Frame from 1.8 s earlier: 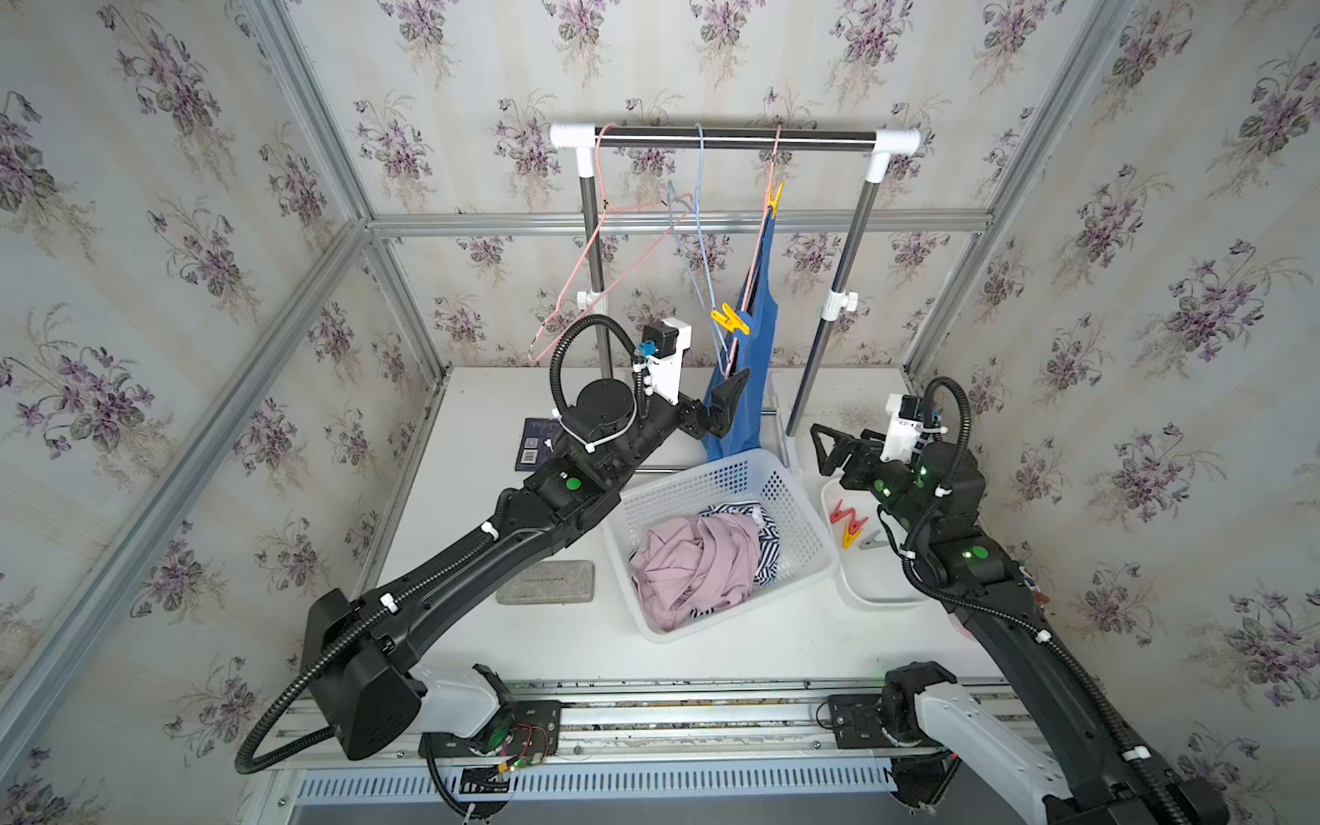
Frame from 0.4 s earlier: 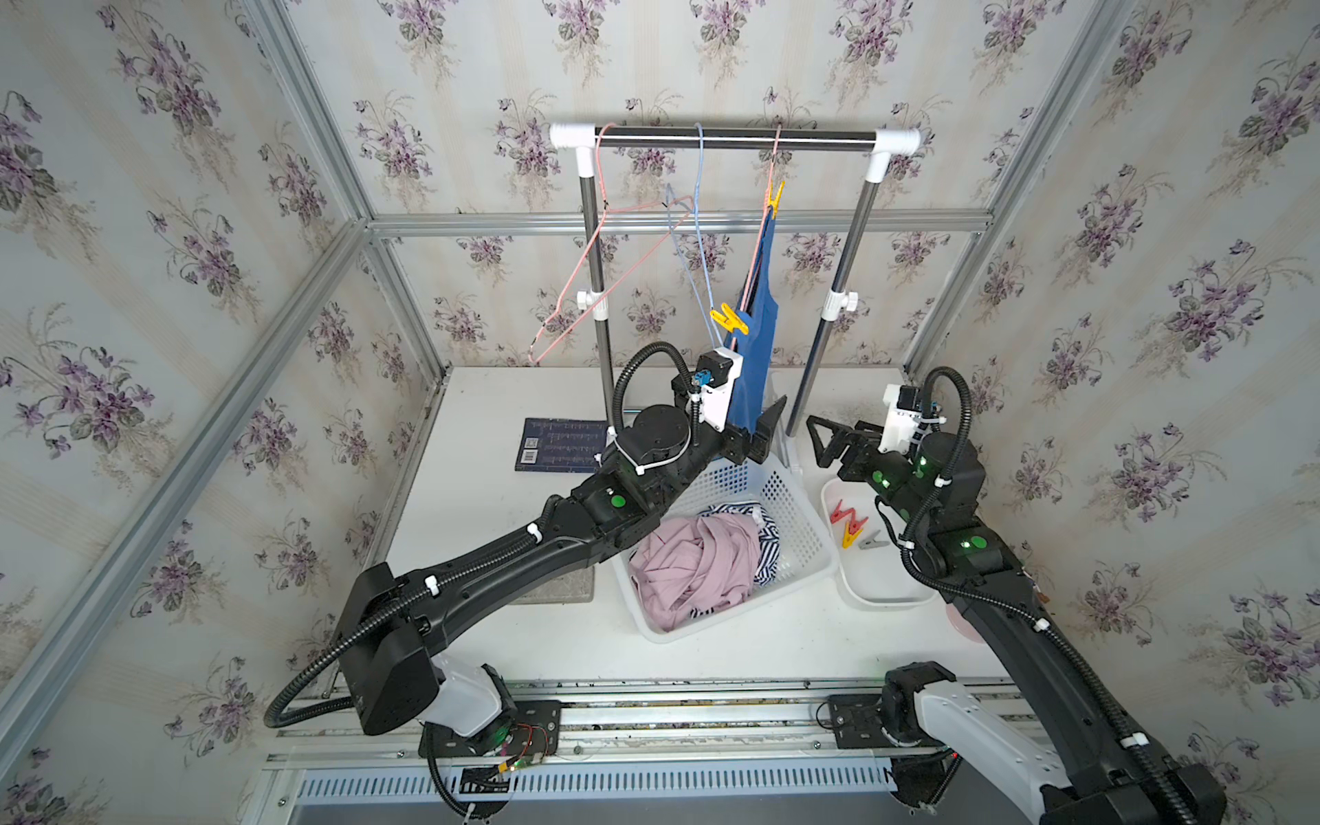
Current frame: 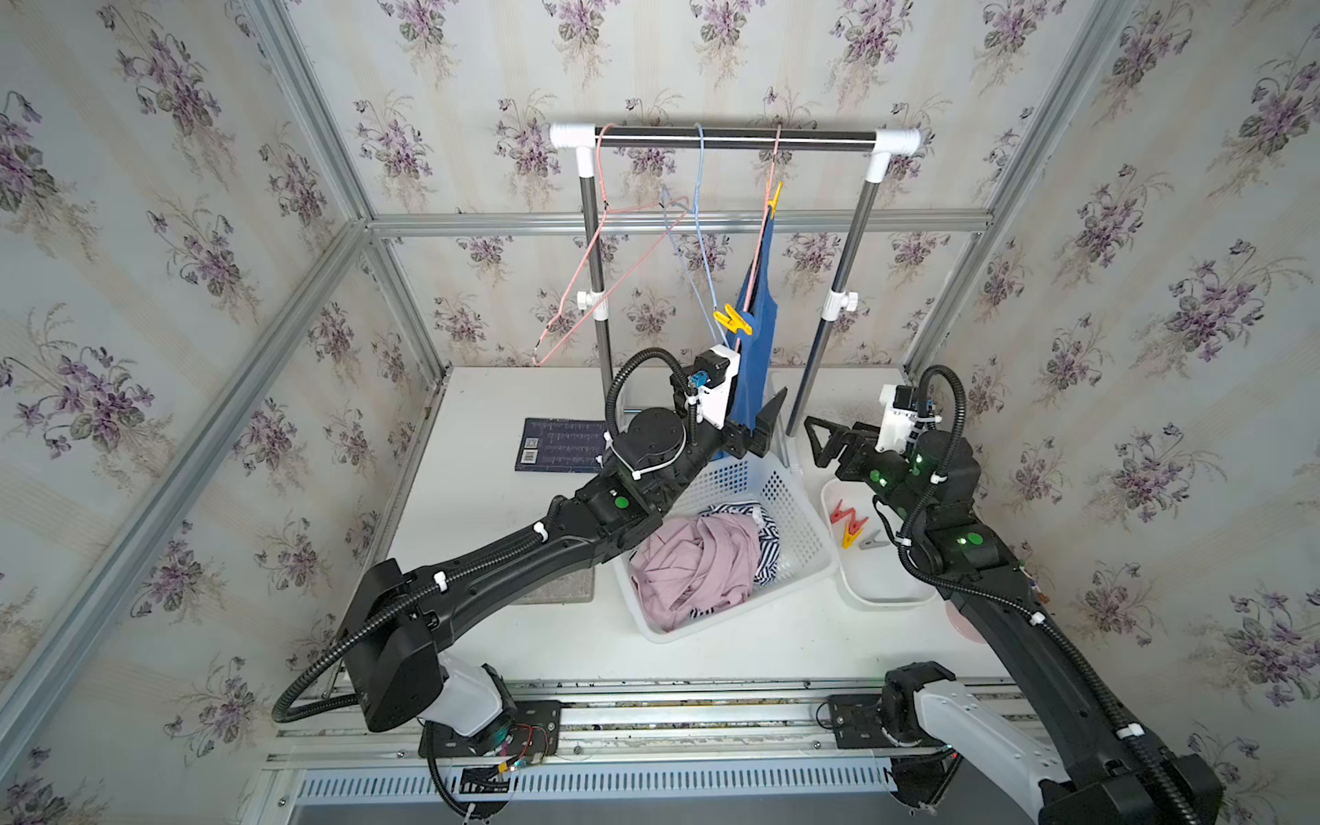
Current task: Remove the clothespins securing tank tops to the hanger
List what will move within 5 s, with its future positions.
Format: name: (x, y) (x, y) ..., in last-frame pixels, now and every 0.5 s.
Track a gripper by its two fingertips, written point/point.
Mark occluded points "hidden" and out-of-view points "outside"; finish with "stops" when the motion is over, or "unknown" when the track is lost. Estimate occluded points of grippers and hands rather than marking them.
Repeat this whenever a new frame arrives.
pink wire hanger: (759, 252) (761, 255) (762, 257) (765, 258) (767, 258) (767, 258) (764, 254) (760, 246) (753, 230) (744, 209) (746, 210)
yellow clothespin: (773, 196) (764, 196) (760, 196) (753, 195) (745, 194) (744, 194) (757, 193) (766, 188) (771, 179) (773, 168) (790, 170)
yellow clothespin: (734, 320) (745, 321) (754, 323) (764, 324) (772, 324) (773, 324) (767, 324) hidden hidden (714, 283) (699, 294)
robot's left gripper: (724, 360)/(784, 392) (732, 353)/(790, 386) (739, 370)/(794, 402) (766, 372)/(822, 410) (791, 367)/(850, 404) (775, 345)/(847, 369) (742, 328)/(789, 338) (745, 326)/(749, 327) (723, 307)/(734, 309) (717, 299)/(728, 301) (712, 314)/(723, 317)
robot's right gripper: (810, 420)/(854, 426) (807, 420)/(851, 426) (806, 409)/(848, 414) (807, 411)/(849, 416) (810, 411)/(853, 416) (812, 409)/(856, 414) (813, 408)/(858, 412) (821, 391)/(869, 394) (831, 371)/(883, 374) (855, 327)/(914, 330) (860, 317)/(922, 319)

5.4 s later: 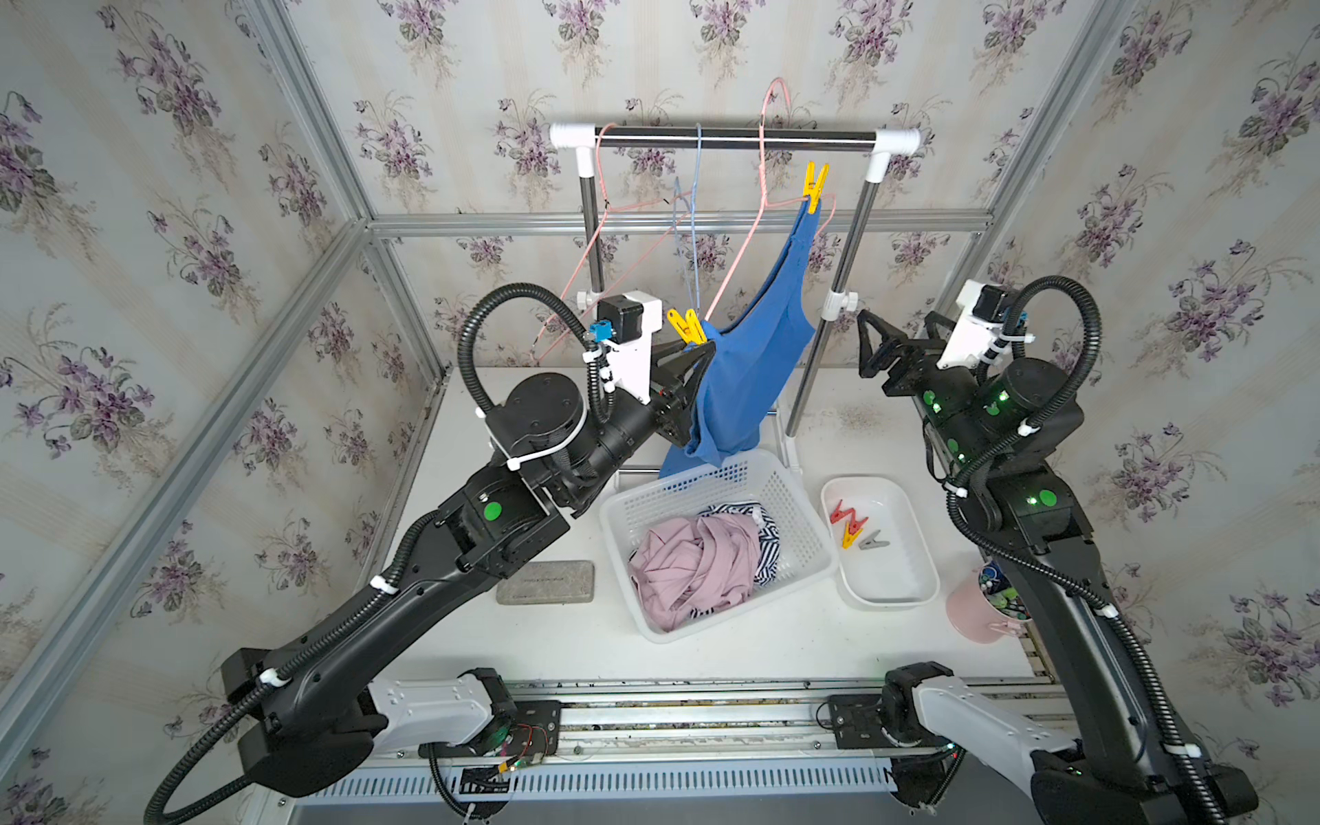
blue tank top: (745, 369) (723, 362) (719, 375) (714, 391) (696, 408) (685, 440) (692, 486) (698, 492) (717, 480) stops
pink wire hanger: (757, 237) (711, 214) (704, 221) (701, 235) (692, 253) (698, 290) (725, 347) (740, 357) (768, 350) (782, 356) (785, 360)
yellow clothespin: (815, 188) (787, 142) (783, 151) (780, 170) (773, 197) (781, 245) (797, 318) (802, 337) (844, 338) (865, 349) (872, 355)
yellow clothespin: (687, 326) (627, 333) (614, 343) (606, 352) (586, 362) (579, 379) (608, 409) (641, 402) (650, 385) stops
robot's left gripper: (701, 340)/(712, 345) (650, 342)/(661, 348) (646, 360)/(656, 367) (628, 355)/(639, 362) (598, 358)/(609, 366) (593, 382)/(603, 390) (626, 424)/(634, 433) (646, 413)/(654, 420) (666, 399)/(670, 406) stops
robot's right gripper: (865, 313)/(927, 315) (862, 303)/(922, 304) (898, 259)/(966, 253) (870, 279)/(925, 270) (846, 292)/(895, 279) (868, 251)/(918, 245) (862, 274)/(902, 254) (875, 303)/(888, 280) (871, 319)/(884, 284) (871, 341)/(877, 304) (863, 352)/(865, 322)

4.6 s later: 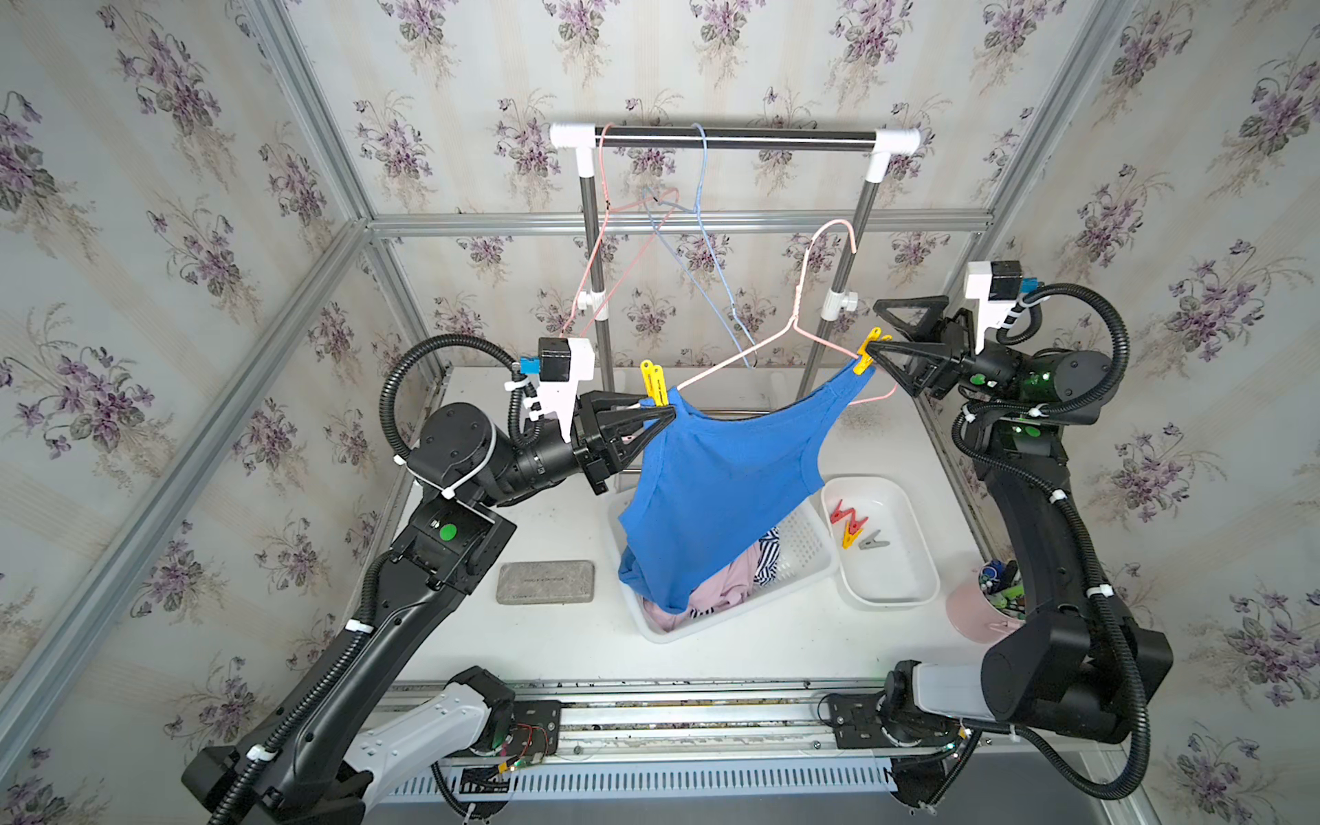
pink wire hanger: (784, 357) (785, 361) (786, 365) (783, 365) (766, 366) (738, 369) (732, 369) (735, 371) (743, 375) (767, 386) (768, 388)
yellow clothespin: (868, 351) (873, 357) (874, 362) (869, 364) (882, 363) (912, 360) (906, 420) (887, 469) (870, 507) (867, 524) (864, 532)
yellow clothespin: (654, 384) (652, 388) (652, 391) (653, 392) (646, 397) (630, 406) (627, 408) (637, 411) (655, 417) (692, 427) (696, 431)
robot's left gripper: (667, 401)/(671, 410) (667, 405)/(671, 414) (665, 410)/(668, 419) (666, 411)/(670, 420) (672, 428)/(676, 435) (644, 426)/(650, 433) (643, 425)/(648, 431) (646, 427)/(652, 434) (675, 434)/(683, 441) (705, 439)/(714, 446) (703, 442)/(712, 449)
robot's right gripper: (870, 343)/(875, 306) (862, 352)/(864, 324) (863, 353)/(865, 335) (863, 347)/(863, 343) (870, 321)/(871, 317) (911, 323)/(914, 322) (915, 399)/(918, 400) (893, 454)/(897, 455) (879, 487)/(882, 489) (877, 499)/(880, 501) (866, 499)/(888, 514)

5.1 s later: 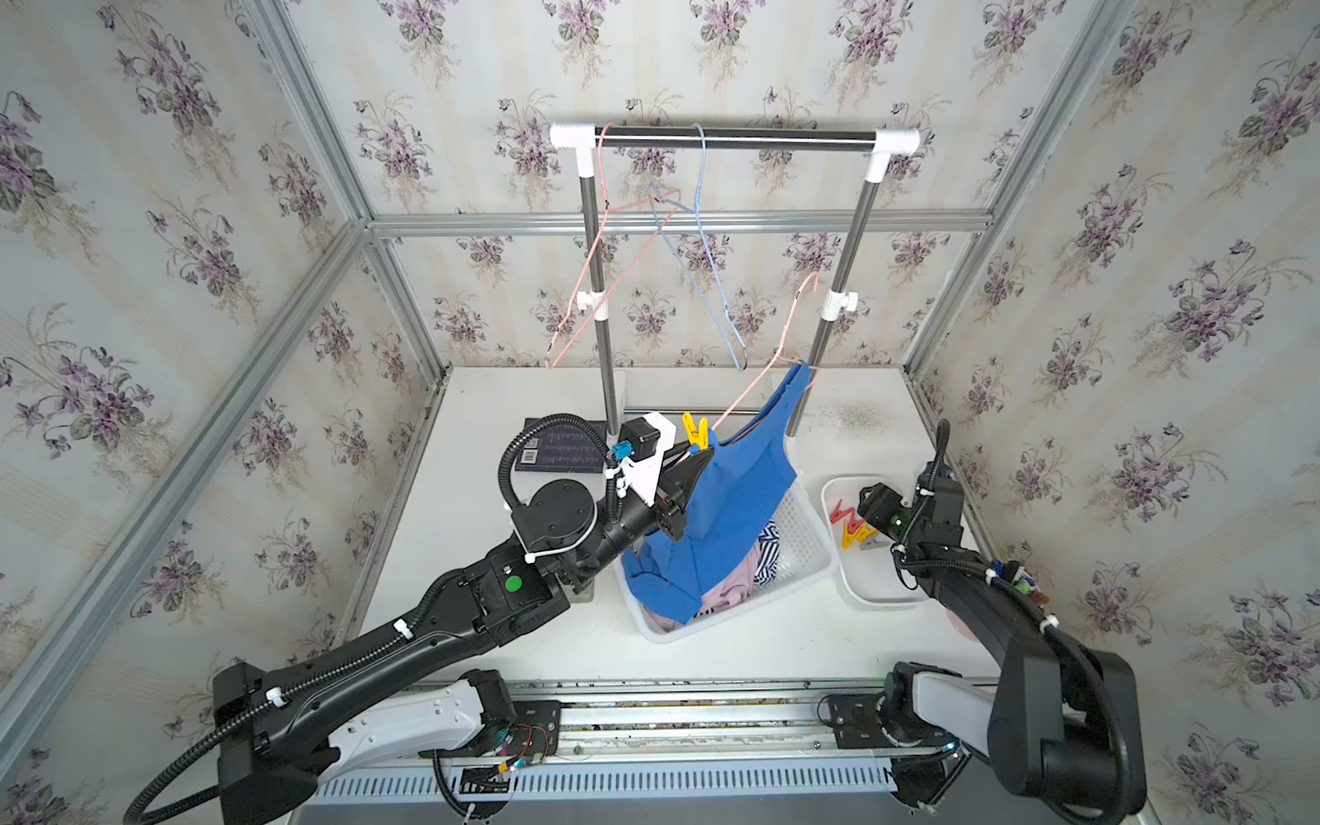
blue tank top: (716, 505) (723, 513) (737, 512) (739, 513) (737, 517) (733, 522) (727, 526) (724, 526) (721, 527) (714, 530) (716, 542)
pink wire hanger: (767, 388) (781, 395) (796, 401) (799, 400) (799, 404) (800, 406) (801, 402) (802, 403) (794, 411) (777, 438) (760, 507)
yellow clothespin: (695, 431) (714, 439) (738, 449) (743, 450) (746, 458) (748, 463) (747, 456) (748, 452) (744, 458) (720, 454) (677, 452)
robot's left gripper: (702, 443)/(711, 450) (717, 450)/(726, 457) (743, 459)/(753, 467) (747, 458)/(757, 466) (749, 465)/(759, 473) (709, 437)/(766, 492) (734, 427)/(792, 474) (723, 434)/(766, 455) (750, 440)/(755, 443) (709, 427)/(714, 429) (668, 432)/(673, 435)
robot's right gripper: (865, 491)/(894, 511) (855, 406)/(886, 407) (836, 367)/(862, 352) (820, 355)/(838, 342) (818, 355)/(820, 353) (816, 370)/(819, 368) (826, 357)/(829, 355) (828, 355)/(832, 353) (826, 357)/(830, 355) (773, 386)/(775, 385) (748, 443)/(750, 442)

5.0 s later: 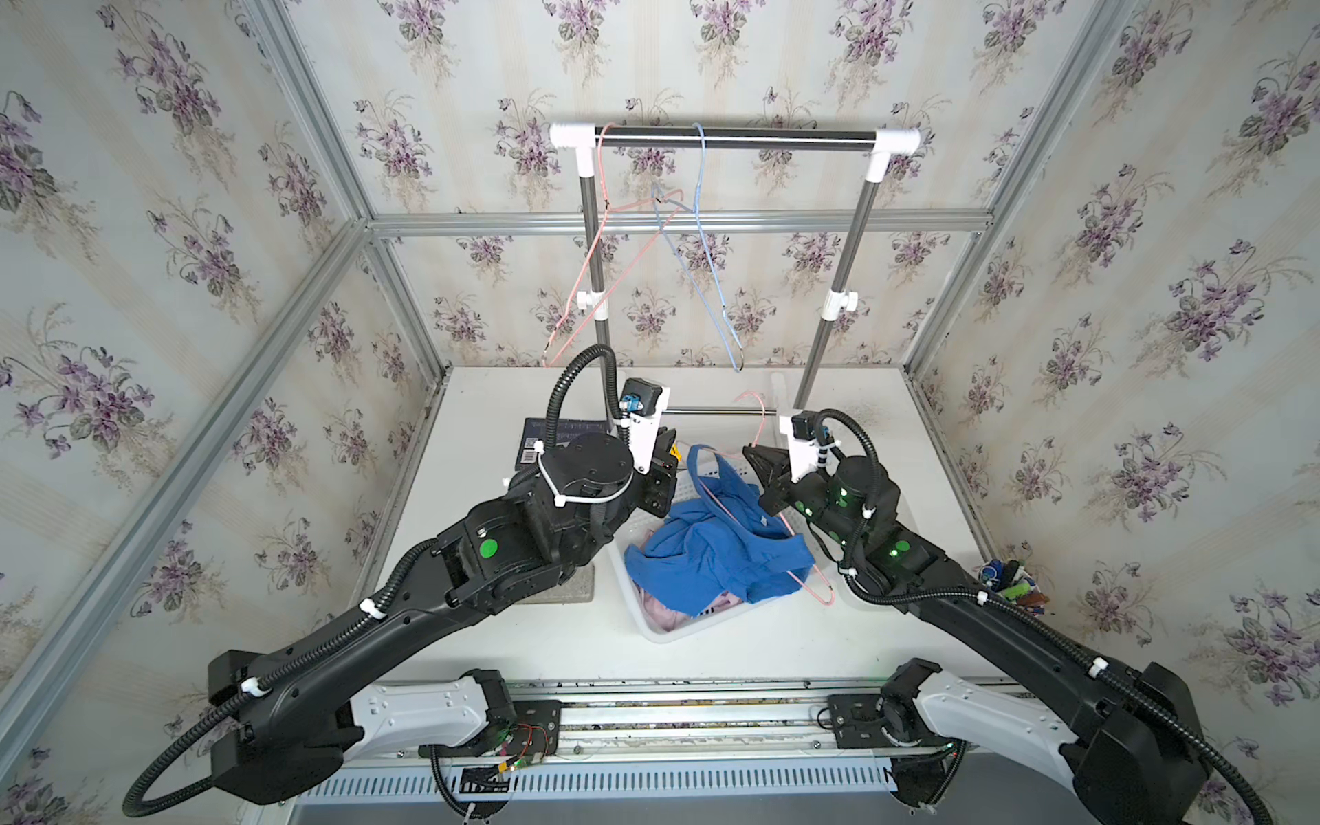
yellow clothespin: (674, 452) (704, 460) (733, 469) (749, 470) (759, 470) (767, 478) (774, 474) (782, 470) (850, 483) (866, 524) (860, 536)
robot's left gripper: (668, 433)/(674, 435) (705, 449)/(710, 451) (743, 456)/(748, 458) (740, 447)/(744, 449) (760, 451)/(762, 454) (775, 460)/(776, 463) (782, 471)/(784, 473) (773, 456)/(793, 486) (746, 451)/(781, 475) (780, 487)/(823, 496) (787, 506)/(830, 507)
robot's right gripper: (747, 448)/(749, 447) (771, 444)/(773, 444) (787, 473)/(800, 476) (786, 483)/(815, 481) (768, 492)/(773, 468) (767, 493)/(767, 477) (765, 494)/(766, 479) (770, 484)/(771, 480) (841, 490)/(846, 492) (862, 533)/(866, 537) (854, 523)/(878, 542)

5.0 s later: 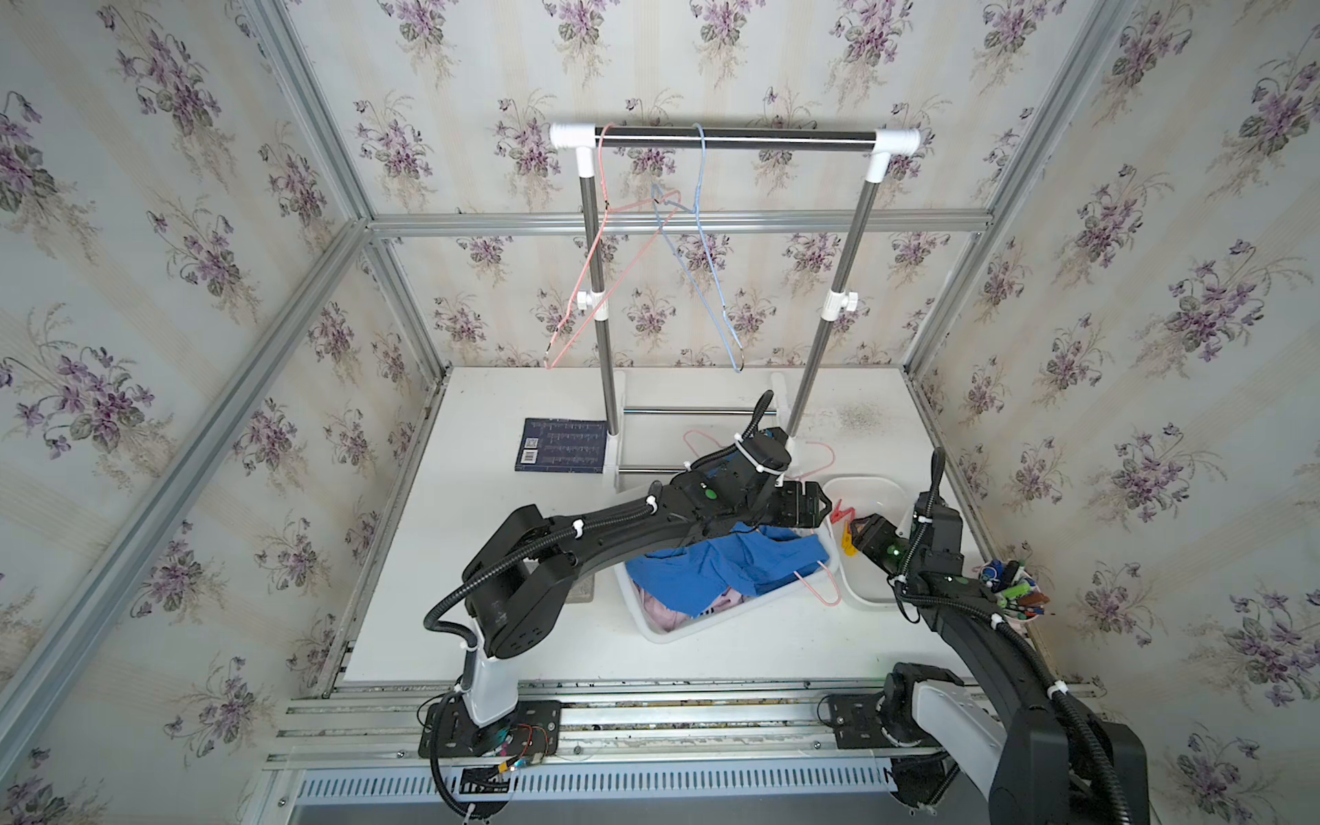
pink wire hanger: (767, 520) (767, 520) (773, 516) (790, 501) (807, 486) (817, 474) (800, 474) (775, 470) (772, 471) stops
robot's left gripper: (787, 506)/(830, 507) (797, 517)/(820, 516) (811, 515)/(817, 515) (805, 517)/(808, 517) (810, 489)/(812, 488) (827, 475)/(828, 475) (810, 478)/(810, 477) (781, 473)/(781, 472) (777, 472)/(777, 472) (770, 477)/(770, 477) (770, 491)/(771, 490)
robot's right gripper: (854, 523)/(878, 542) (855, 510)/(882, 531) (856, 504)/(882, 524) (851, 508)/(876, 526) (846, 493)/(866, 502) (846, 464)/(868, 461) (816, 417)/(844, 409) (804, 397)/(832, 393) (779, 404)/(802, 399) (802, 389)/(804, 389) (815, 364)/(817, 364)

